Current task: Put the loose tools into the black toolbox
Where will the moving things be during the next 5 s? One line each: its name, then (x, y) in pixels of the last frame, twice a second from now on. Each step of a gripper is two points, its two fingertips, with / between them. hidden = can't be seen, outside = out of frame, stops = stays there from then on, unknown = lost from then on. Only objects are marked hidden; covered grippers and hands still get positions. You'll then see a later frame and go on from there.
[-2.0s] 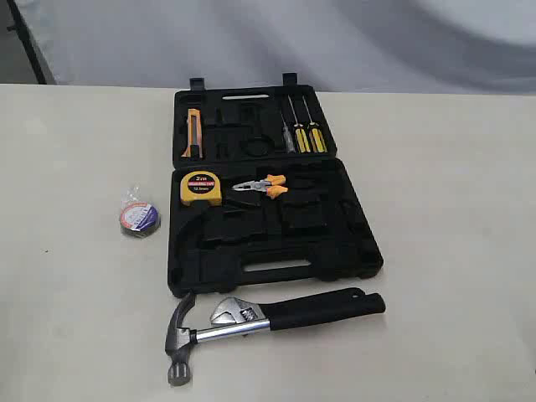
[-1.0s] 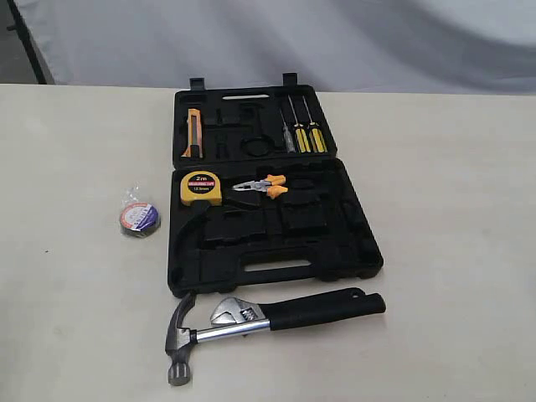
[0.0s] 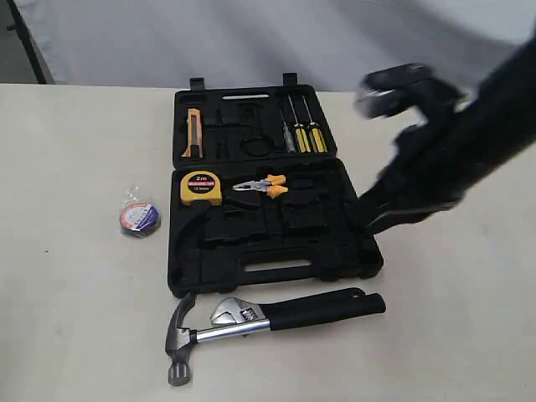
claw hammer with black grip: (268, 326) (268, 326) (269, 326) (279, 276) (284, 202) (269, 228) (267, 233) (266, 235) (266, 240) (266, 240) (263, 244)
robot's right gripper: (371, 223)/(371, 223) (205, 349)/(210, 327) (225, 362)/(226, 324) (208, 327)/(208, 312) (235, 226)/(232, 214) (229, 248)/(228, 237) (225, 249)/(222, 221) (229, 222)/(229, 222) (235, 251)/(235, 251) (236, 257)/(237, 256) (252, 192)/(252, 192)

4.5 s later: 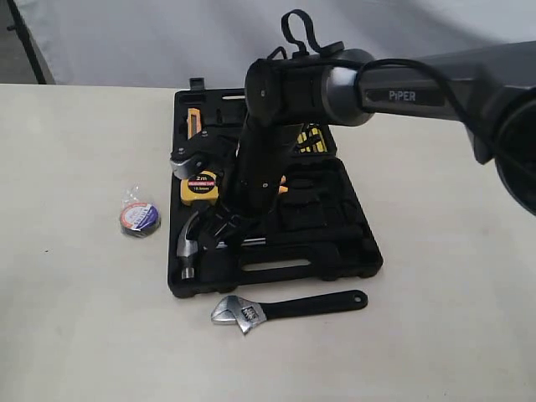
black toolbox: (268, 195) (265, 198) (261, 202) (258, 205) (260, 219) stops
claw hammer with black grip: (266, 240) (263, 244) (259, 249) (255, 254) (255, 267) (255, 266) (255, 265) (254, 270) stops
adjustable wrench: (285, 309) (285, 312) (285, 314) (285, 317) (287, 333) stops
robot's right gripper: (236, 257)/(237, 256) (252, 192)/(252, 192) (289, 228)/(289, 228) (280, 246)/(280, 246) (279, 251)/(279, 251) (213, 272)/(213, 272) (223, 253)/(223, 253) (215, 231)/(215, 231) (216, 263)/(216, 263) (232, 215)/(232, 215) (248, 344)/(249, 344)

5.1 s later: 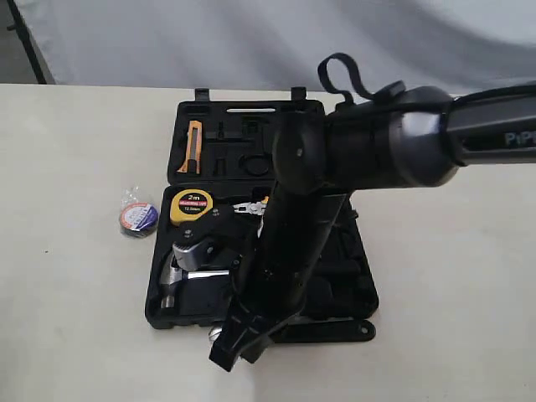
black toolbox: (260, 219) (258, 211) (255, 203) stops
claw hammer with black grip: (254, 272) (251, 263) (247, 254) stops
adjustable wrench: (287, 333) (287, 333) (287, 333) (281, 343) (269, 358) (260, 376) (258, 400) (257, 399) (253, 395) (238, 315) (250, 246)
robot's right gripper: (247, 353)/(247, 353) (228, 318)/(228, 317) (222, 295)/(225, 292) (268, 364)/(274, 315) (265, 354)/(267, 332) (225, 231)/(225, 231) (221, 294)/(227, 272) outside/(249, 376) outside/(244, 392) (222, 384)/(226, 359) (246, 198)/(251, 181)

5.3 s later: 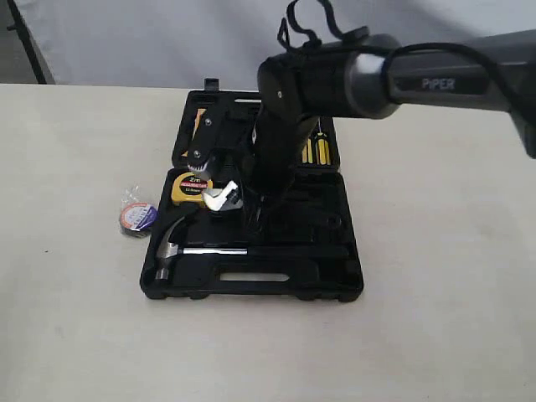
black toolbox: (254, 200) (254, 200) (254, 200) (253, 201) (251, 203) (251, 203) (255, 197) (255, 197) (255, 197) (257, 195) (263, 189)
claw hammer with black grip: (246, 250) (246, 250) (246, 250) (245, 251) (241, 252) (241, 252) (243, 245) (243, 245) (243, 245) (246, 243) (255, 238)
adjustable wrench: (268, 210) (269, 219) (269, 219) (269, 219) (268, 218) (259, 191) (265, 217) (263, 222) (263, 222) (265, 221) (272, 215)
robot's right gripper: (253, 210)/(257, 195) (251, 231)/(261, 193) (238, 192)/(259, 170) (245, 226)/(263, 205) (255, 216)/(257, 213) (245, 186)/(247, 181) (253, 204)/(255, 199) (241, 233)/(262, 188) (263, 190)/(263, 190) (270, 237)/(270, 237) (279, 224)/(279, 224)

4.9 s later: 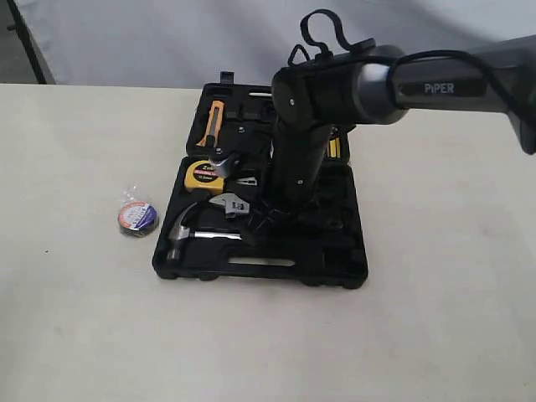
black toolbox: (264, 188) (259, 196) (258, 212) (263, 233) stops
claw hammer with black grip: (256, 236) (249, 245) (247, 265) (255, 291) stops
adjustable wrench: (273, 214) (268, 221) (267, 238) (272, 259) stops
wrapped roll of electrical tape: (137, 216) (137, 216) (137, 216) (137, 216) (137, 216) (136, 217) (149, 196) (242, 130) (270, 169) stops
robot's right gripper: (279, 228)/(279, 228) (260, 233)/(260, 233) (252, 259)/(252, 259) (220, 203)/(220, 203) (96, 222)/(137, 189) (109, 236)/(148, 201) (112, 219)/(142, 194) (216, 134)/(249, 121) (249, 173)/(280, 161) stops

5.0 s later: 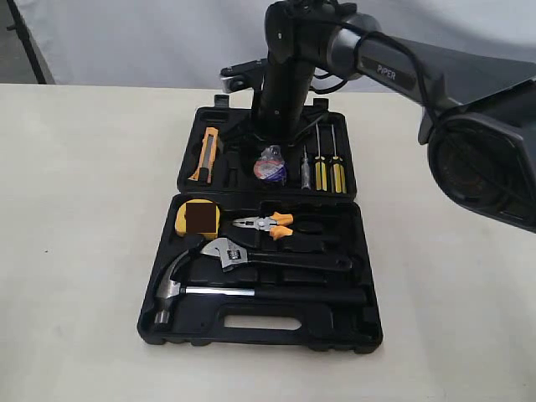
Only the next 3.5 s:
robot's right gripper: (246, 172)/(284, 159) (266, 125)/(267, 124) (401, 141)/(402, 141) (533, 210)/(534, 210) outside outside outside outside

